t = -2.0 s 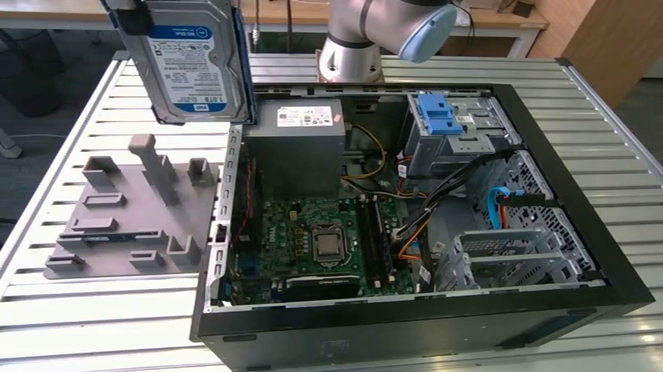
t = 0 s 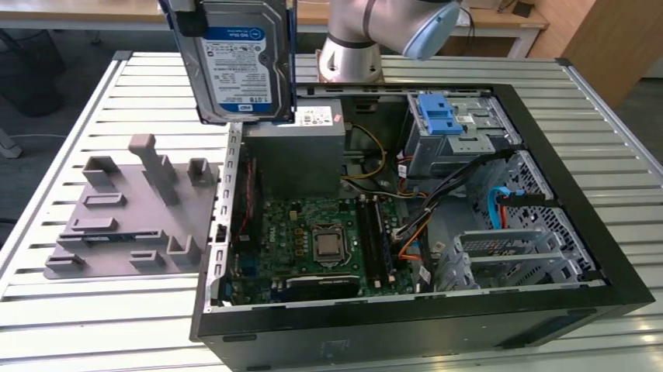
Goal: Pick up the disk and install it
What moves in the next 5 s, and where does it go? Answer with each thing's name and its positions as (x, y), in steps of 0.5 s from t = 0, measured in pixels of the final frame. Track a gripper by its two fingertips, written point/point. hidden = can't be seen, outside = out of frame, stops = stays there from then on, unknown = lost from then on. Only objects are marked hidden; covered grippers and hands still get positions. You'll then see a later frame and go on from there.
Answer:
hard disk in blue caddy: (234, 60) (237, 62) (249, 64) (263, 65) (276, 67) (288, 67) (299, 67) (309, 68) (320, 69) (330, 70) (340, 71)
gripper: (204, 23)/(199, 37) (207, 25)/(202, 39) (217, 27)/(213, 42) (234, 29)/(230, 43) (247, 29)/(244, 44) (259, 30)/(257, 45) (270, 31)/(268, 46) (280, 32)/(279, 46) (292, 32)/(291, 47) (305, 33)/(304, 48) (311, 35)/(311, 50)

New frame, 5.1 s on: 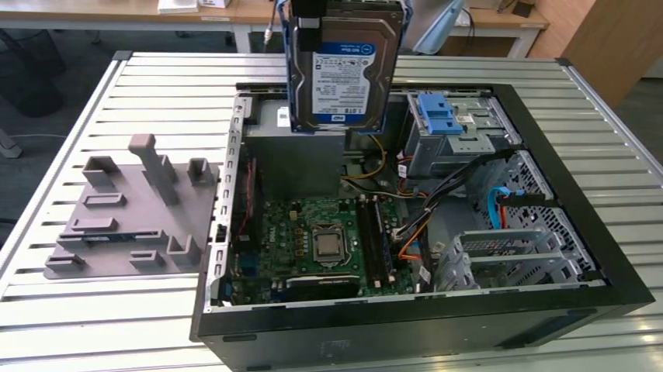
hard disk in blue caddy: (342, 71) (348, 74) (361, 74) (368, 74) (369, 74) (369, 76) (370, 78) (371, 80) (373, 86) stops
gripper: (312, 36)/(312, 50) (317, 39)/(318, 54) (330, 39)/(331, 54) (336, 39)/(338, 54) (337, 39)/(339, 54) (338, 39)/(339, 54) (338, 40)/(339, 55) (338, 43)/(340, 59) (339, 50)/(341, 66) stops

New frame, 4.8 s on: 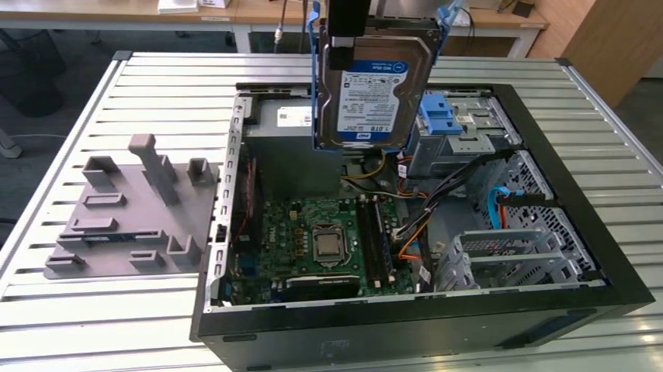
hard disk in blue caddy: (373, 88) (380, 88) (388, 89) (391, 92) (392, 98) (395, 106) (400, 114) (409, 119) (415, 124) (420, 134) (425, 141)
gripper: (340, 52)/(341, 68) (343, 52)/(344, 68) (356, 52)/(358, 68) (357, 54)/(360, 70) (359, 60)/(361, 77) (361, 69)/(363, 87) (364, 76)/(367, 95) (377, 80)/(381, 99) (381, 86)/(386, 106) (384, 96)/(388, 117) (390, 104)/(395, 126)

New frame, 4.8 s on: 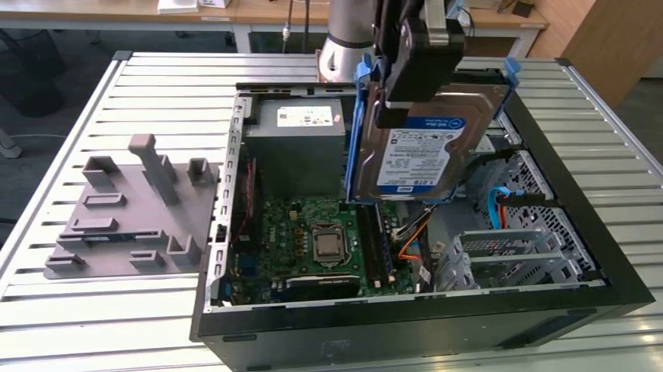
hard disk in blue caddy: (423, 139) (429, 142) (436, 145) (442, 149) (447, 156) (452, 162) (457, 169) (463, 180) (473, 183) (483, 184) (486, 187)
gripper: (386, 102)/(391, 124) (399, 106)/(404, 128) (405, 108)/(411, 131) (405, 108)/(411, 131) (408, 118)/(414, 141) (411, 127)/(418, 151) (422, 130)/(429, 155) (426, 142)/(434, 168) (440, 146)/(448, 172) (449, 147)/(458, 173) (450, 150)/(459, 176)

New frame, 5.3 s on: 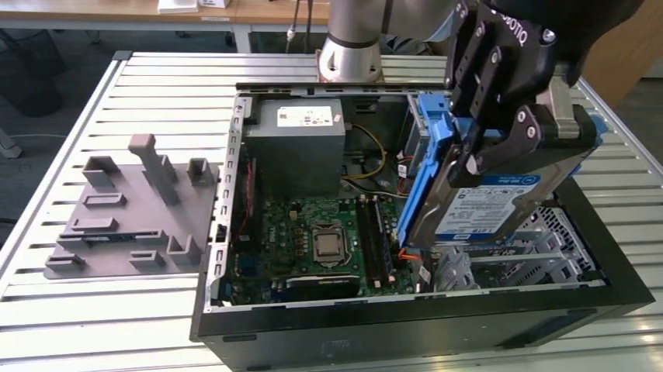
hard disk in blue caddy: (489, 189) (502, 190) (511, 191) (516, 192) (518, 193) (523, 193) (531, 194) (537, 194) (541, 194) (545, 194) (548, 195)
gripper: (454, 153)/(464, 180) (471, 155)/(481, 181) (481, 157)/(493, 183) (484, 157)/(495, 183) (484, 158)/(496, 184) (491, 159)/(504, 185) (502, 160)/(515, 186) (508, 161)/(521, 187) (511, 162)/(524, 187) (522, 162)/(536, 188) (528, 163)/(542, 188)

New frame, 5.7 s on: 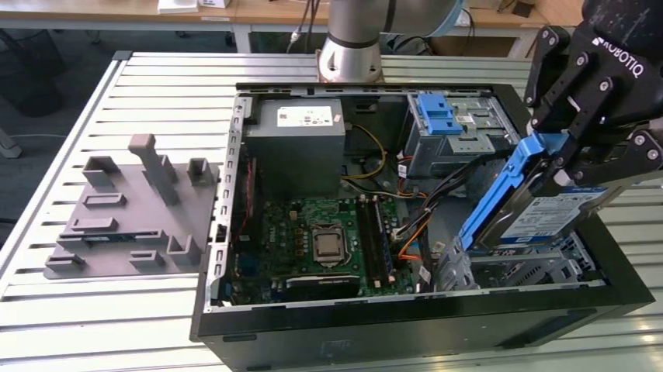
gripper: (529, 163)/(543, 188) (531, 164)/(545, 189) (532, 165)/(546, 190) (533, 165)/(547, 190) (532, 166)/(546, 191) (531, 167)/(545, 192) (530, 170)/(544, 194) (529, 171)/(542, 195) (528, 172)/(541, 197) stops

